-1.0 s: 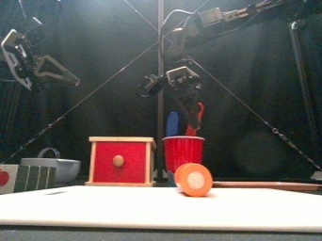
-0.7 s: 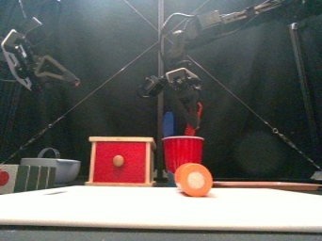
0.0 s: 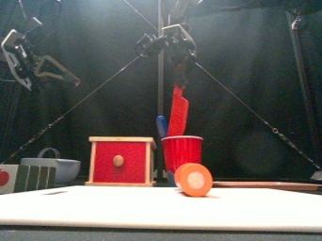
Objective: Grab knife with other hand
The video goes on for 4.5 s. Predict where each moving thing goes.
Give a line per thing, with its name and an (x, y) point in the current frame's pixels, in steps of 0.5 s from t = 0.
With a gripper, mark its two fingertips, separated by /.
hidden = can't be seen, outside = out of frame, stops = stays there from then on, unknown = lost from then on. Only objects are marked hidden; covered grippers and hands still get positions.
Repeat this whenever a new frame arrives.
red plastic knife: (178, 107) (171, 73) (169, 69) (163, 90) (167, 89) (176, 74) (178, 77) (179, 80) stops
left gripper: (78, 83)/(76, 84) (79, 81)/(77, 83) (82, 71)/(82, 76) (83, 54)/(88, 76) (89, 49)/(98, 74) (105, 54)/(111, 78) (128, 64)/(125, 80) (146, 73)/(138, 84) (150, 80)/(145, 88) (150, 85)/(147, 88)
right gripper: (183, 88)/(178, 86) (183, 54)/(179, 52) (187, 51)/(184, 47) (191, 78)/(189, 73) (197, 84)/(197, 78) (208, 73)/(207, 68) (209, 75)/(209, 71) (211, 78)/(210, 73) stops

